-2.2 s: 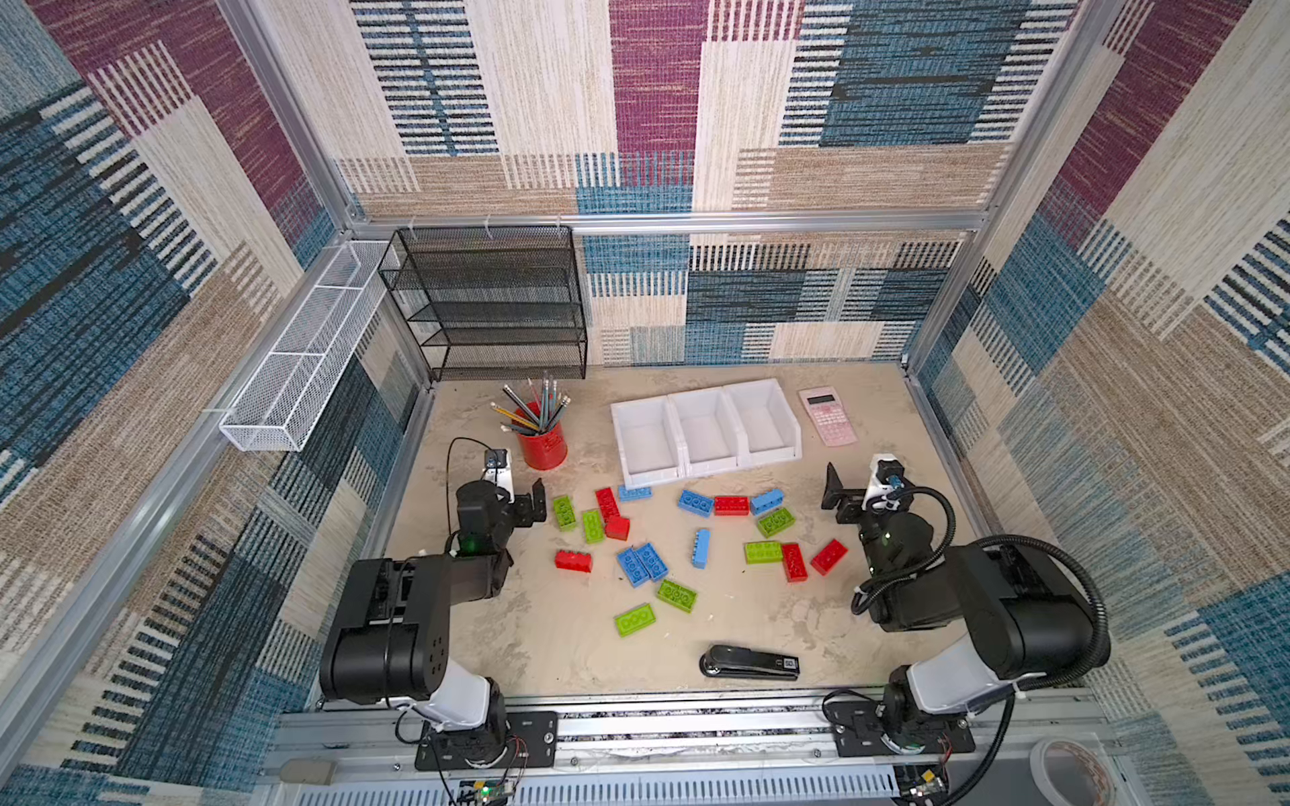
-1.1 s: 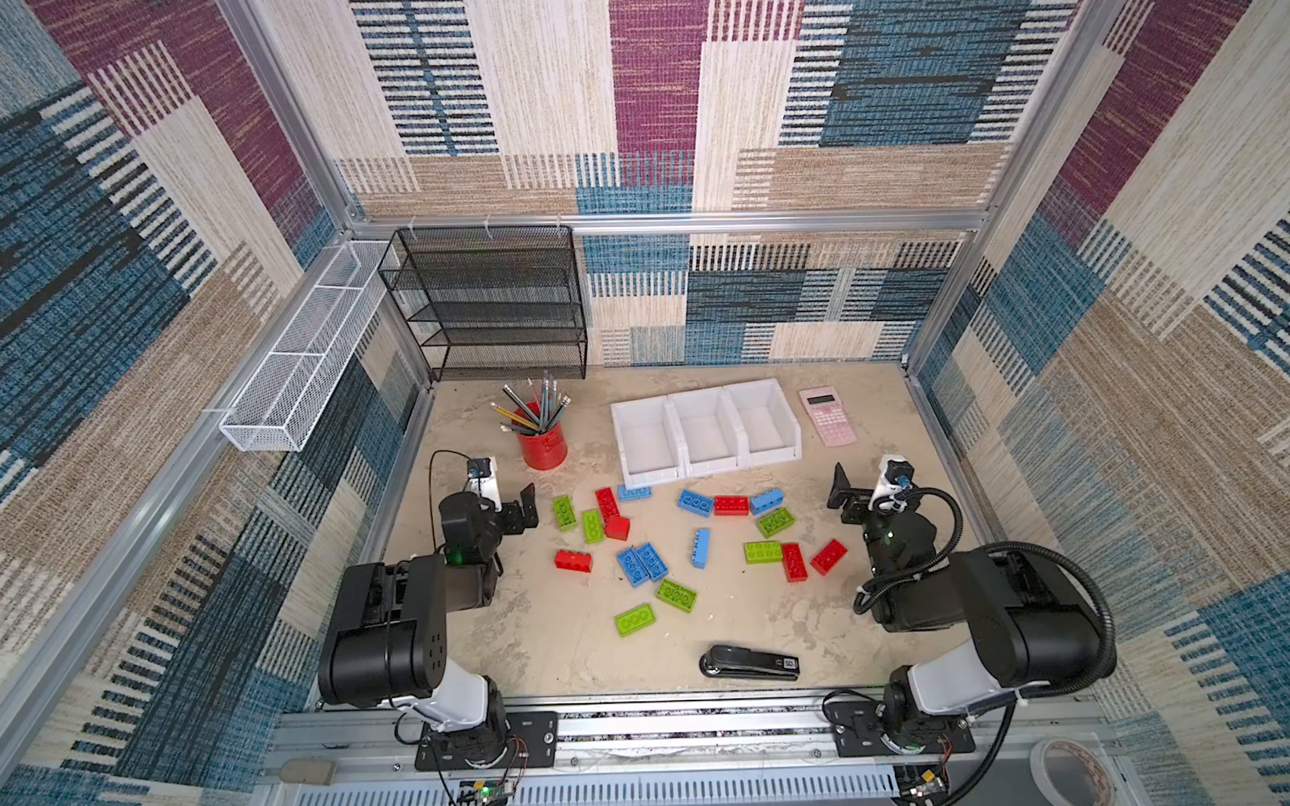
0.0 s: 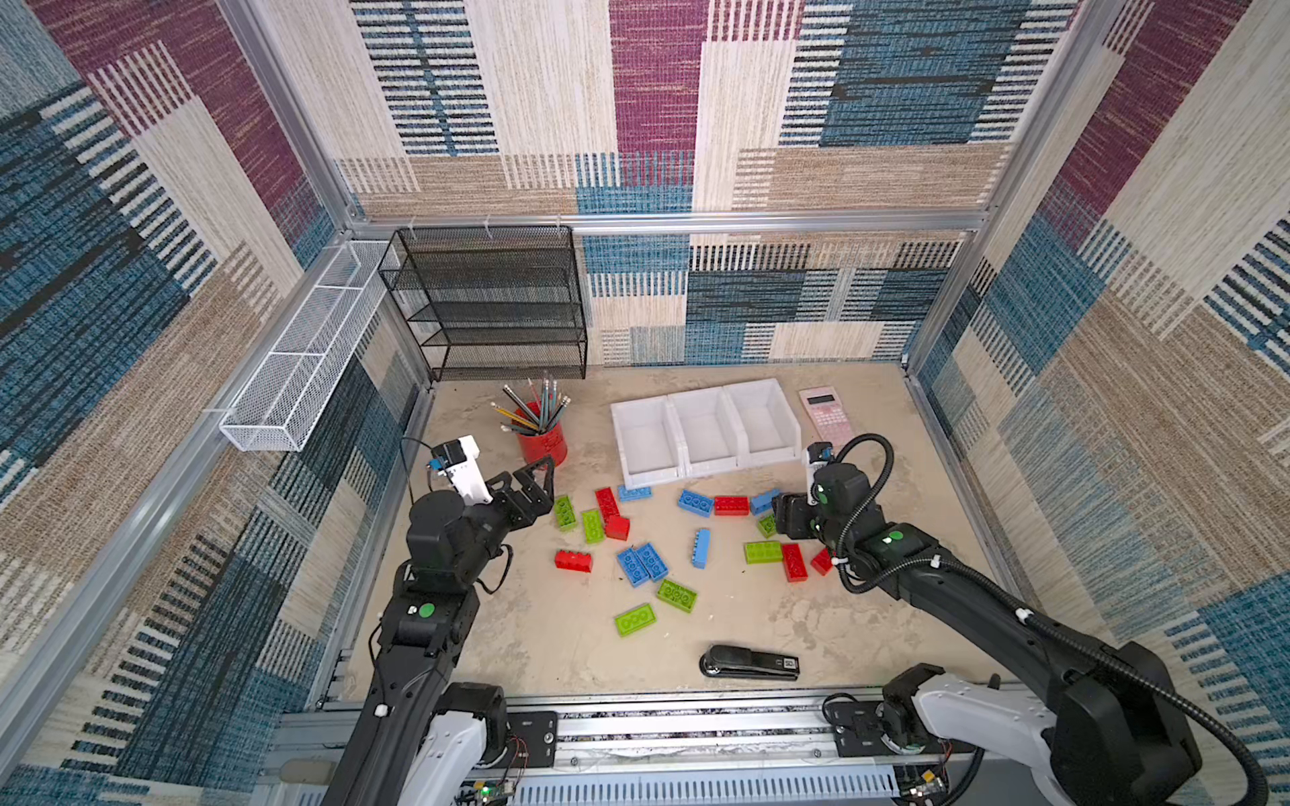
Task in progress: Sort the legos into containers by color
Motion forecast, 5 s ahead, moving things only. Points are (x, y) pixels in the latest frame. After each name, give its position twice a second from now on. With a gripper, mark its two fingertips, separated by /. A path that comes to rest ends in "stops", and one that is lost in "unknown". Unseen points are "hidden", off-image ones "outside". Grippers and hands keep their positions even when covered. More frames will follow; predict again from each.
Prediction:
green lego brick: (762, 552) hidden hidden hidden hidden hidden hidden hidden hidden (760, 429) (764, 437)
red lego brick: (794, 562) (794, 562) (794, 562) (797, 565) (803, 573) (813, 583) stops
left gripper: (550, 457)/(552, 490) (553, 492)/(558, 524) (556, 527)/(563, 557) (555, 532)/(563, 564) (558, 530)/(566, 564) (560, 529)/(568, 563) (578, 517)/(583, 548) (593, 511)/(595, 544) (591, 504)/(595, 536) (583, 490)/(588, 520) (566, 505)/(583, 516)
right gripper: (778, 528)/(776, 498) (760, 540)/(759, 509) (741, 552)/(741, 520) (737, 555)/(737, 523) (742, 560)/(742, 530) (743, 560)/(742, 533) (743, 505)/(743, 483) (751, 432)/(751, 413) (753, 404)/(753, 383) (744, 399)/(746, 373) (738, 442)/(735, 412)

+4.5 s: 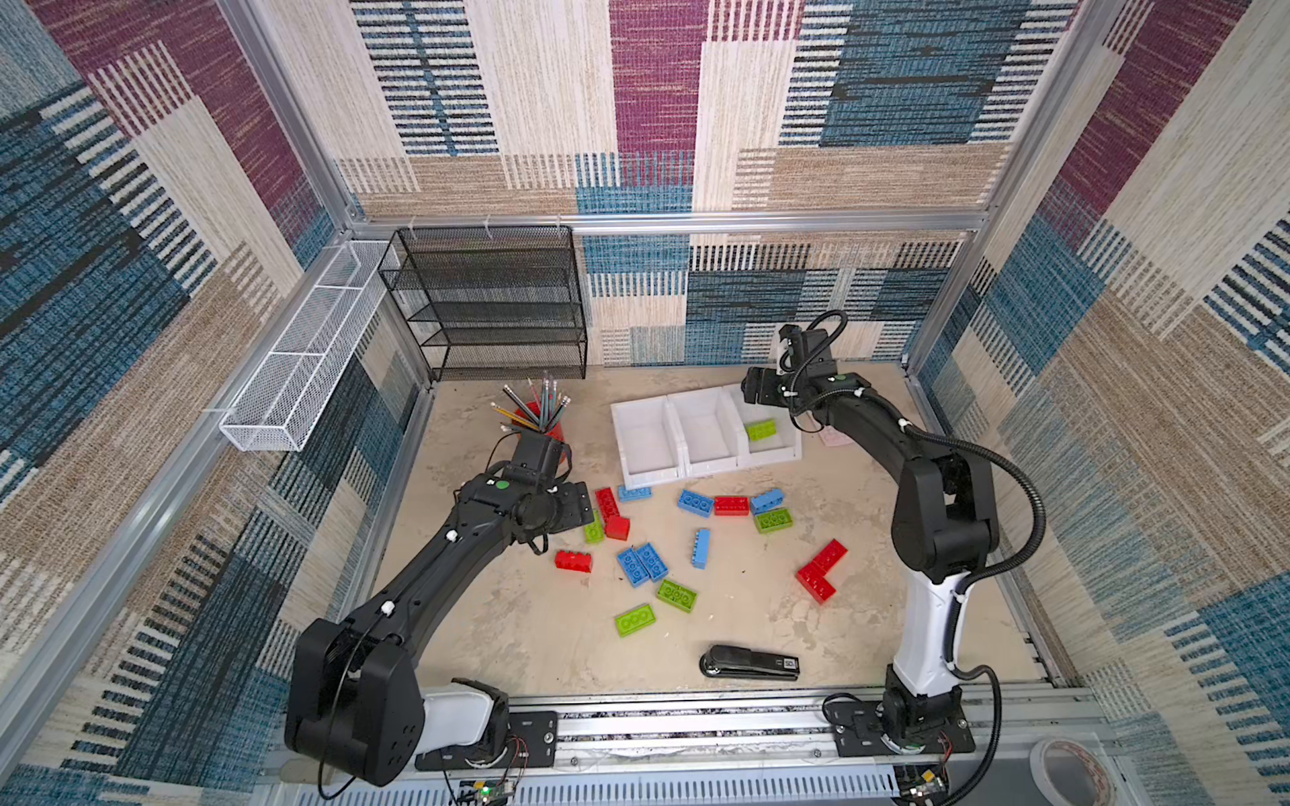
green lego brick: hidden hidden (564, 512) (564, 512) (564, 512) (564, 512) (568, 496) (629, 439) (695, 420) (748, 411) (749, 419)
left gripper: (583, 490)/(588, 520) (566, 505)/(583, 516) (550, 520)/(578, 512) (548, 518)/(578, 508) (550, 514)/(583, 504) (554, 512)/(574, 508) (556, 494)/(578, 490) (619, 435)/(641, 431) (688, 411)/(703, 414) (746, 389)/(753, 402) (749, 366)/(755, 384)
right gripper: (744, 399)/(746, 373) (738, 442)/(735, 412) (732, 486)/(724, 451) (736, 484)/(728, 447) (736, 484)/(728, 447) (732, 490)/(724, 451) (738, 486)/(730, 447) (752, 500)/(740, 461) (761, 507)/(748, 464) stops

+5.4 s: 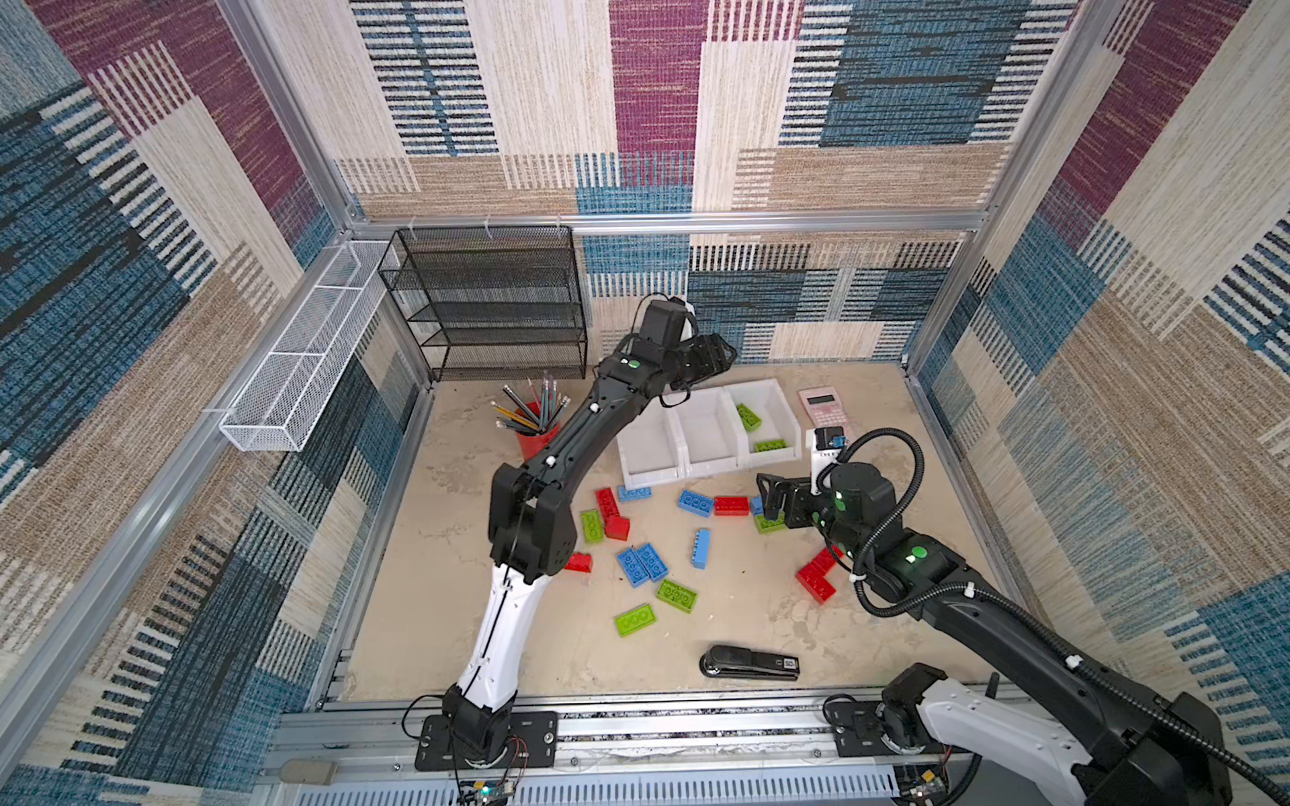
green lego brick: (772, 520) (772, 520) hidden hidden hidden hidden hidden hidden hidden (758, 435) (758, 435)
left gripper: (728, 341)/(736, 359) (670, 416)/(672, 440) (633, 484)/(632, 511) (625, 497)/(623, 528) (622, 502)/(620, 533) (618, 506)/(616, 538) (613, 522)/(611, 553) (608, 545)/(606, 576) (619, 572)/(615, 604) (635, 598)/(627, 633) (643, 610)/(634, 643)
right gripper: (768, 516)/(758, 476) (772, 531)/(768, 499) (758, 533)/(755, 506) (751, 528)/(749, 506) (749, 512)/(746, 492) (747, 496)/(743, 477) (748, 464)/(744, 447) (751, 421)/(749, 405) (757, 418)/(753, 400) (764, 425)/(758, 403) (769, 449)/(758, 420)

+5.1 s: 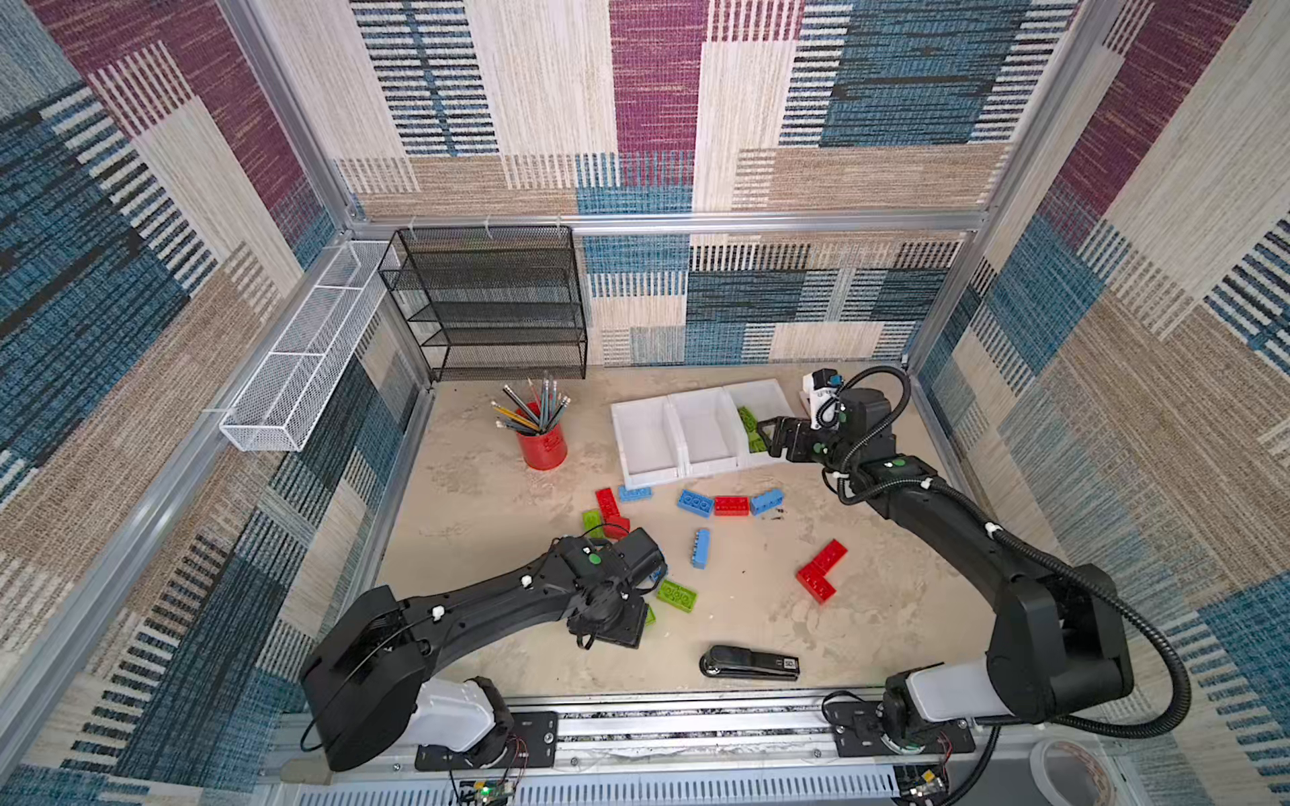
green lego brick: (635, 619) hidden hidden (632, 622) (636, 624) (639, 627) hidden hidden hidden (764, 409) (774, 431)
left gripper: (645, 613)/(635, 645) (615, 629)/(651, 639) (616, 621)/(652, 634) (619, 619)/(653, 632) (623, 624)/(653, 635) (633, 620)/(658, 628) (662, 578)/(683, 584) (696, 528)/(714, 530) (745, 452)/(758, 453) (770, 403)/(772, 419) (775, 396)/(779, 414)
right gripper: (770, 453)/(758, 423) (770, 453)/(758, 421) (770, 453)/(758, 421) (770, 453)/(758, 421) (770, 453)/(758, 421) (772, 458)/(760, 425) (784, 481)/(769, 445) (796, 503)/(778, 463) (804, 520)/(783, 474) (800, 530)/(780, 484) (792, 528)/(770, 484)

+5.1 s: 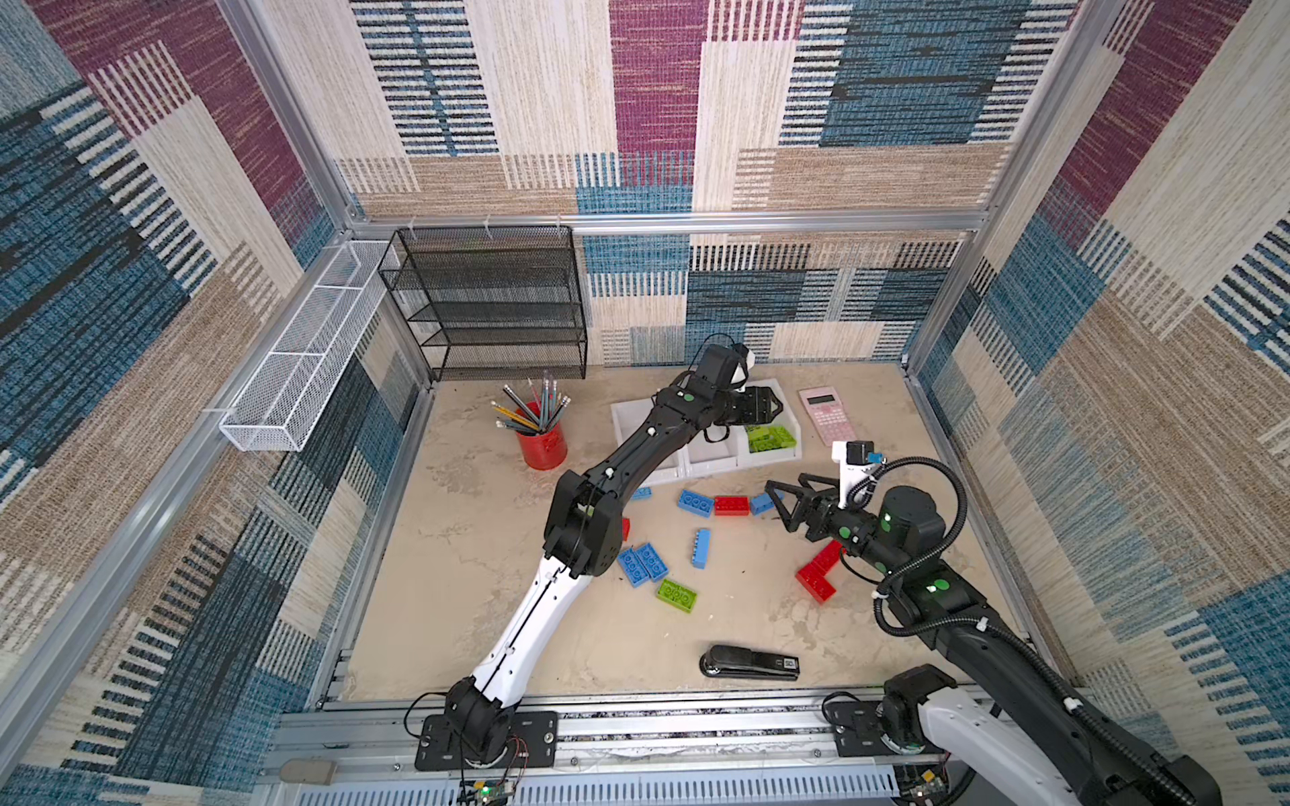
green lego brick: (675, 594) (675, 594) (675, 594) (675, 594) (675, 594) (675, 576) (698, 528) (735, 467) (773, 407) (775, 407) (760, 431)
left gripper: (776, 395)/(780, 413) (699, 405)/(699, 425) (623, 474)/(619, 504) (607, 505)/(600, 540) (597, 520)/(589, 558) (593, 522)/(585, 560) (599, 518)/(592, 555) (609, 512)/(604, 546) (619, 506)/(616, 537) (619, 500)/(617, 530) (610, 496)/(608, 527)
right gripper: (790, 528)/(768, 484) (748, 546)/(722, 508) (706, 570)/(679, 546) (687, 605)/(672, 578) (679, 613)/(676, 588) (678, 590)/(681, 568) (699, 543)/(701, 522) (734, 485)/(735, 465) (770, 426)/(769, 408) (774, 408)/(770, 391) (766, 411)/(759, 394)

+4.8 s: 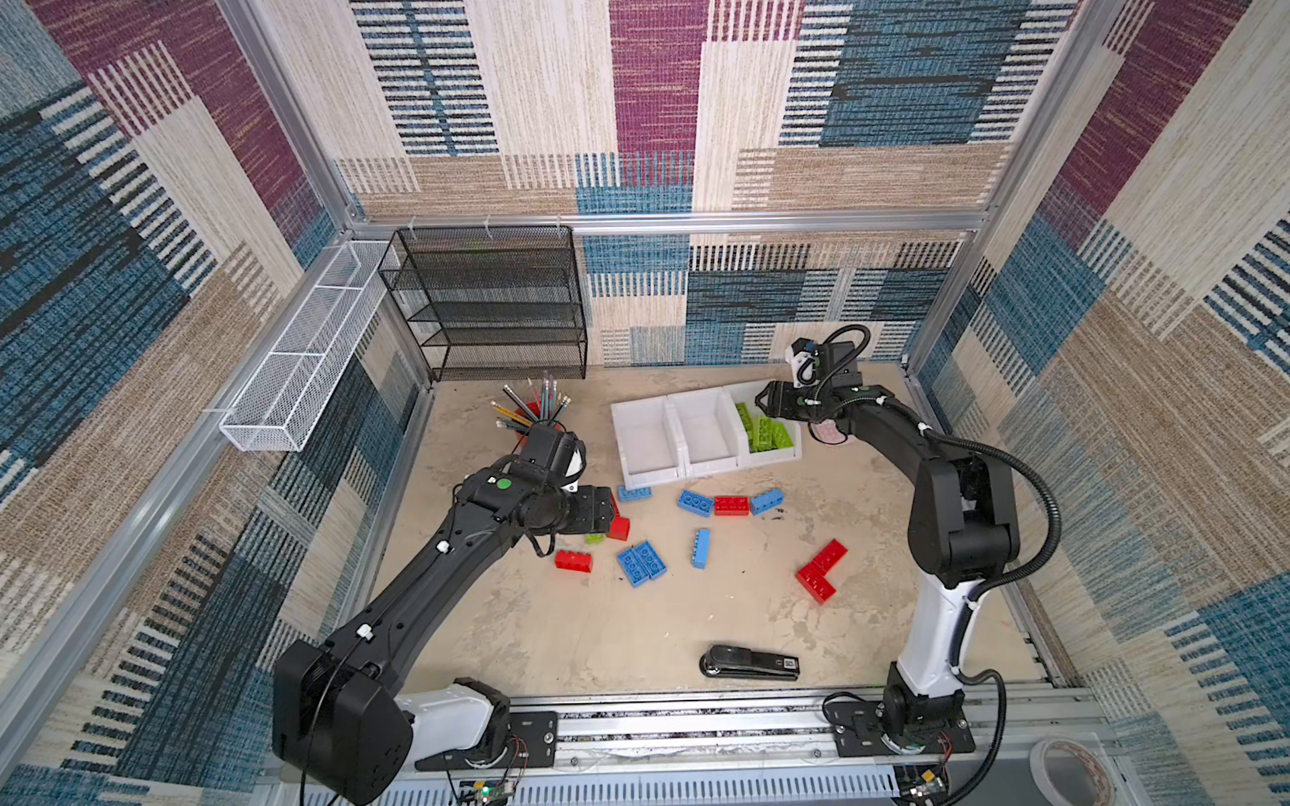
left gripper: (615, 496)/(613, 526) (603, 496)/(601, 528) (564, 524)/(593, 520) (569, 524)/(602, 520) (573, 524)/(609, 519) (575, 525)/(609, 519) (574, 527)/(607, 523) (577, 528)/(605, 526) (578, 526)/(600, 524) (583, 511)/(606, 509) (611, 474)/(633, 472)
right gripper: (764, 413)/(758, 397) (770, 409)/(762, 389) (774, 465)/(758, 429) (772, 473)/(753, 437) (770, 480)/(750, 444) (770, 482)/(749, 445) (770, 482)/(748, 445) (770, 482)/(748, 445) (770, 482)/(748, 445) (771, 481)/(751, 442) (776, 480)/(756, 437)

